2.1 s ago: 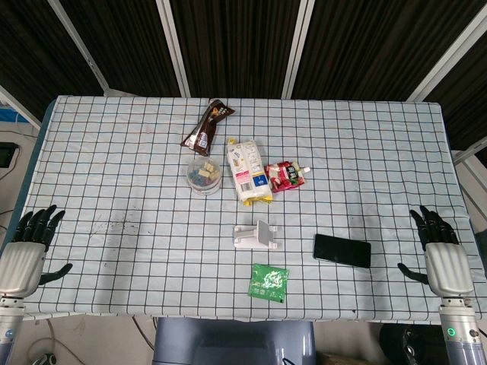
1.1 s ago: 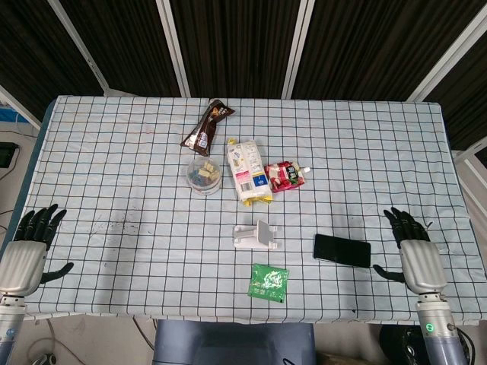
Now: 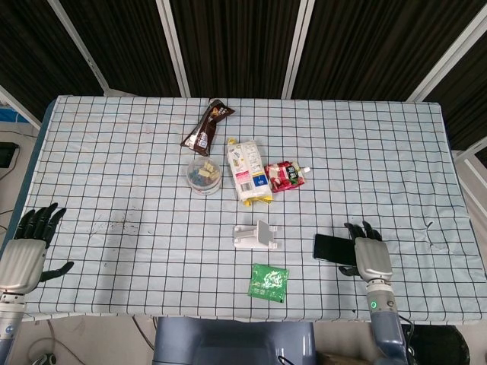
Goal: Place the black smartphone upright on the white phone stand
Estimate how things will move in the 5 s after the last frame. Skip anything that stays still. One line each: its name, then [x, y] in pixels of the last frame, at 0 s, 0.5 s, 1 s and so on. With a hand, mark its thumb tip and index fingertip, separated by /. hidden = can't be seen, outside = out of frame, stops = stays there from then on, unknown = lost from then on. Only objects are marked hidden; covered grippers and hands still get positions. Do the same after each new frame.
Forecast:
black smartphone: [342, 251] [342, 251] [342, 251] [342, 251] [342, 251] [342, 251] [342, 251] [341, 252] [339, 248] [335, 235] [314, 225]
right hand: [339, 268]/[345, 224] [340, 267]/[347, 226] [341, 266]/[347, 227] [340, 265]/[347, 229] [340, 265]/[347, 231] [340, 265]/[346, 234] [340, 265]/[345, 237] [339, 265]/[345, 238] [338, 262]/[344, 235] [333, 251]/[341, 223] [310, 243]/[317, 212]

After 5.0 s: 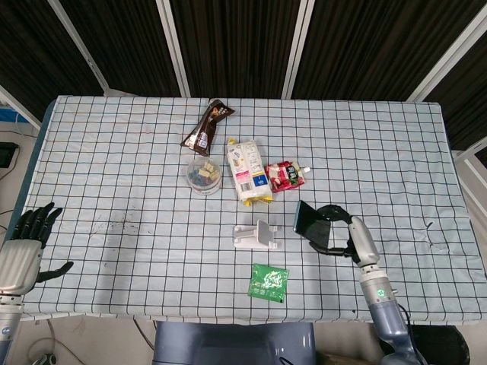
black smartphone: [314, 225] [285, 227] [276, 224] [272, 223] [268, 223] [265, 225] stops
right hand: [310, 243]/[317, 212] [282, 246]/[288, 215] [274, 242]/[277, 213] [270, 241]/[272, 212] [266, 240]/[269, 211] [262, 241]/[266, 213] [260, 240]/[264, 212] [260, 240]/[264, 212] [259, 240]/[265, 215] stops

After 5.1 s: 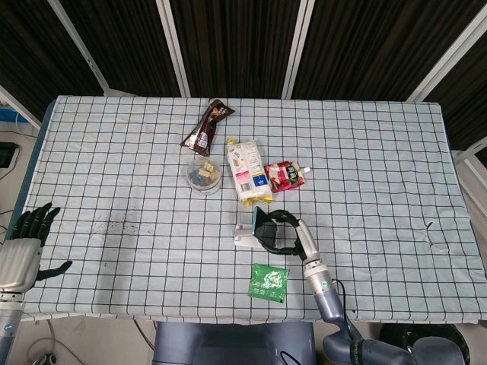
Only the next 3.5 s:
right hand: [261, 242]/[268, 215] [262, 246]/[267, 217] [262, 248]/[268, 215] [262, 249]/[273, 207] [272, 250]/[290, 199] [306, 247]/[326, 193] [359, 253]/[375, 198] [395, 268]/[403, 212]

